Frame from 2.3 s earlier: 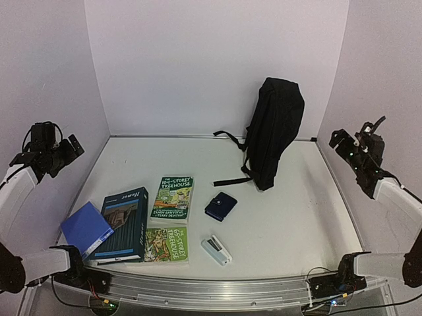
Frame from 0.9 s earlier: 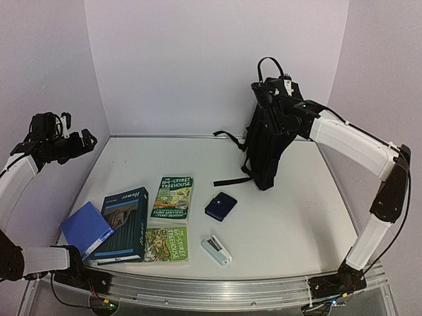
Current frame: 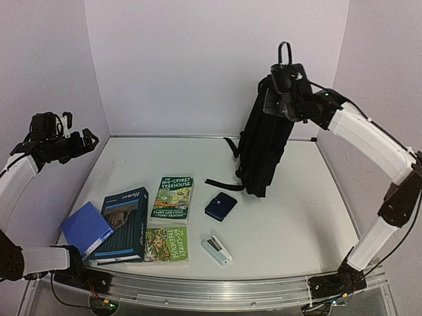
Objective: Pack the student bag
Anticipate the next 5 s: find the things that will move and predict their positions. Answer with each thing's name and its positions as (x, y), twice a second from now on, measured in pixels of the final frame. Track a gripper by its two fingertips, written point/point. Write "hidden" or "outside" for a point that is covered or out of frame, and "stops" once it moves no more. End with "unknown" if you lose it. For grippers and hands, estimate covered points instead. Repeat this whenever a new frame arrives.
black backpack: (266, 134) (260, 151) (263, 171) (265, 173) (266, 173) (266, 173) (266, 173) (270, 175) (294, 182) stops
navy blue wallet: (221, 206) (217, 208) (208, 212) stops
robot's left gripper: (77, 149)/(97, 140) (82, 149)/(101, 140) (87, 149)/(105, 140) (88, 150)/(106, 141) (89, 150)/(107, 141) stops
robot's right gripper: (276, 101)/(277, 102) (300, 138)/(301, 139) (304, 166)/(321, 176) (289, 141)/(303, 157) (263, 152)/(268, 168) (253, 162)/(256, 177) (253, 169)/(254, 178) (264, 181)/(264, 181) (294, 177)/(301, 190) (280, 130)/(296, 145) (278, 143)/(293, 152)

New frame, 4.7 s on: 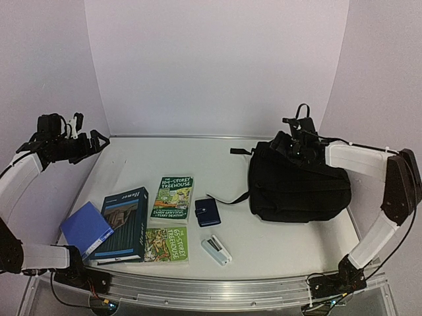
black backpack: (296, 183) (294, 183) (293, 184) (275, 185) (258, 197) (243, 207) (243, 207) (243, 207) (243, 207) (257, 209) (261, 210)
robot's left gripper: (91, 150)/(109, 142) (92, 151)/(110, 143) (93, 152)/(110, 143) (97, 152)/(114, 144) (125, 156)/(141, 149) (172, 170)/(195, 172) (186, 186)/(206, 185) (193, 189)/(209, 186) (203, 194)/(209, 193) (224, 193)/(225, 192) (205, 182)/(218, 178)
robot's right gripper: (274, 142)/(292, 155) (277, 141)/(291, 148) (268, 144)/(268, 145) (255, 116)/(255, 116) (219, 161)/(223, 160) (240, 165)/(259, 169) (245, 183)/(254, 191) (233, 194)/(241, 201) (228, 194)/(230, 197) (237, 173)/(237, 173) (246, 172)/(246, 173)

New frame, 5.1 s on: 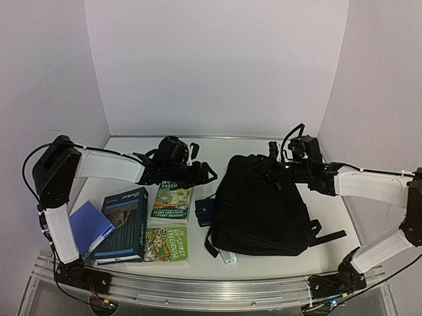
black backpack: (261, 210) (260, 210) (259, 210) (259, 210) (261, 209) (266, 206) stops
light blue and white stapler: (224, 250) (224, 250) (224, 250) (224, 250) (226, 248) (229, 246) stops
robot's left gripper: (203, 181)/(216, 177) (184, 166)/(204, 162) (184, 176)/(204, 172) (180, 188)/(200, 184) (174, 188)/(195, 183) (186, 183)/(207, 179) (210, 178)/(230, 175) (224, 183)/(240, 181) (227, 189)/(241, 188) (230, 191)/(239, 190) (233, 191)/(234, 191)
robot's right gripper: (246, 172)/(246, 172) (232, 172)/(232, 172) (215, 170)/(229, 179) (229, 168)/(251, 177) (219, 214)/(237, 212) (225, 206)/(251, 202) (254, 170)/(274, 177) (253, 183)/(264, 189) (248, 185)/(256, 191) (248, 188)/(251, 191) (247, 192)/(248, 192)

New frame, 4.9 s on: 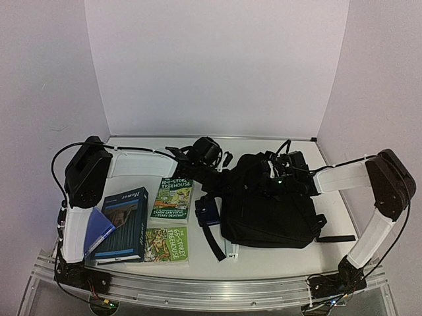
black backpack: (268, 204) (265, 202) (263, 199) (261, 199) (259, 199) (261, 198) (263, 197) (266, 196) (272, 196) (279, 196) (279, 196)
light blue and white stapler: (231, 244) (231, 244) (231, 244) (231, 244) (231, 244) (235, 245) (239, 246) (242, 247) stops
robot's left gripper: (233, 191)/(235, 191) (231, 190)/(231, 190) (225, 188)/(226, 188) (223, 190)/(223, 190) (221, 192)/(221, 191) (221, 192)/(222, 192) (223, 194)/(223, 194) (234, 192)/(235, 192) (222, 190)/(231, 189) (197, 197)/(207, 193) (194, 210)/(202, 205)
robot's right gripper: (248, 192)/(248, 192) (241, 201)/(241, 201) (234, 212)/(234, 212) (234, 206)/(248, 210) (235, 196)/(258, 197) (231, 206)/(256, 204) (243, 201)/(267, 201) (266, 190)/(273, 190) (274, 186)/(275, 186) (273, 185)/(274, 185) (270, 184)/(271, 184)

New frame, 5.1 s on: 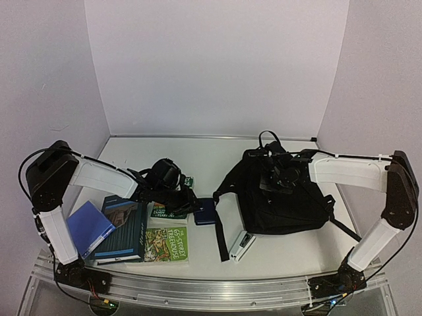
navy blue wallet: (205, 211) (205, 211) (208, 209) (198, 191) (191, 163) (202, 150) (208, 152) (212, 155) (212, 157) (213, 160) (208, 162)
robot's left gripper: (193, 211)/(201, 206) (193, 216)/(201, 212) (199, 216)/(201, 215) (193, 203)/(194, 203) (183, 170)/(184, 170) (193, 157)/(193, 157) (198, 160)/(198, 160) (189, 163)/(197, 161) (197, 157)/(205, 154) (204, 153)/(207, 151) (203, 152)/(204, 151)
robot's right gripper: (270, 184)/(271, 184) (269, 185)/(269, 185) (268, 185)/(269, 185) (253, 170)/(278, 177) (228, 152)/(244, 161) (213, 162)/(221, 167) (215, 162)/(216, 163) (220, 165)/(220, 166) (221, 168)/(222, 168) (222, 171)/(222, 171) (221, 165)/(230, 170)

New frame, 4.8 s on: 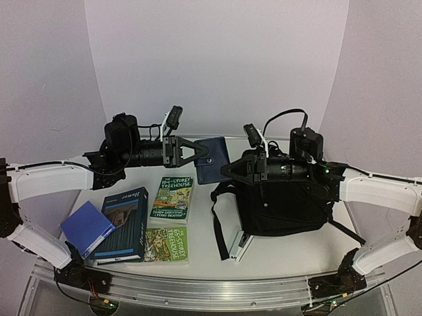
navy blue wallet: (213, 161) (202, 164) (200, 173) (201, 174) (201, 175) (202, 176) (205, 176) (228, 176) (240, 181) (245, 187) (248, 189)
robot's left gripper: (206, 151)/(207, 150) (195, 156)/(197, 155) (194, 166)/(196, 164) (194, 167)/(196, 165) (195, 168)/(196, 167) (195, 168)/(197, 167) (198, 170)/(200, 168) (224, 172)/(225, 170) (237, 176)/(238, 174) (239, 181)/(241, 178) (243, 185)/(245, 182)
robot's right gripper: (222, 171)/(223, 172) (232, 159)/(254, 165) (255, 193)/(277, 190) (261, 192)/(277, 190) (258, 193)/(273, 190) (261, 195)/(271, 193) (269, 193)/(270, 193) (270, 185)/(271, 185) (265, 186)/(266, 186) stops

